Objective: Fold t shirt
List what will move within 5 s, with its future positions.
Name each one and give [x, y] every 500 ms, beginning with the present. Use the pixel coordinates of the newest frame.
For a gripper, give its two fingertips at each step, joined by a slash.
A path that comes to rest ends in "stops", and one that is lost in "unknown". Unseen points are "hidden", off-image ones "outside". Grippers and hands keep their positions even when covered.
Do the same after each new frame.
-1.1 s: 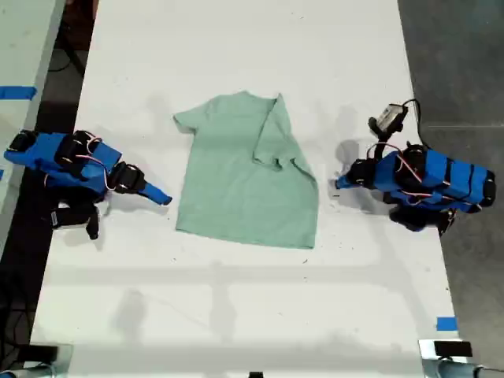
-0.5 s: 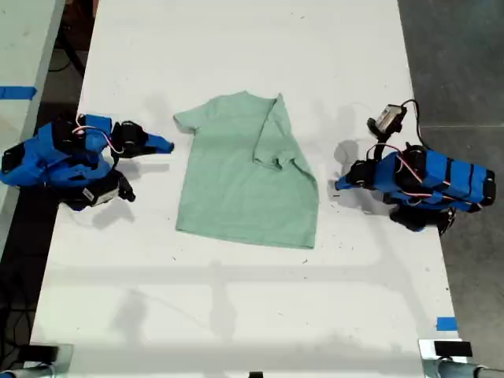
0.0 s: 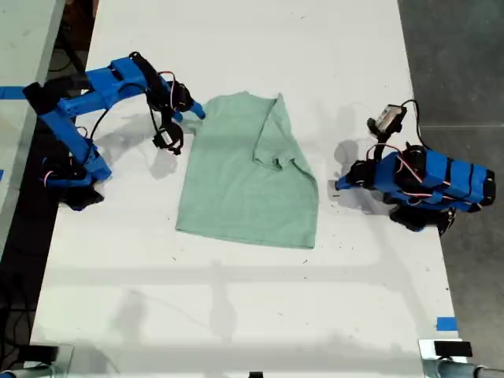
robot's left gripper: [189, 114]/[202, 113] [182, 118]/[190, 117] [213, 101]/[214, 101] [227, 125]/[238, 126] [161, 88]/[161, 88] [170, 148]/[170, 148] stops

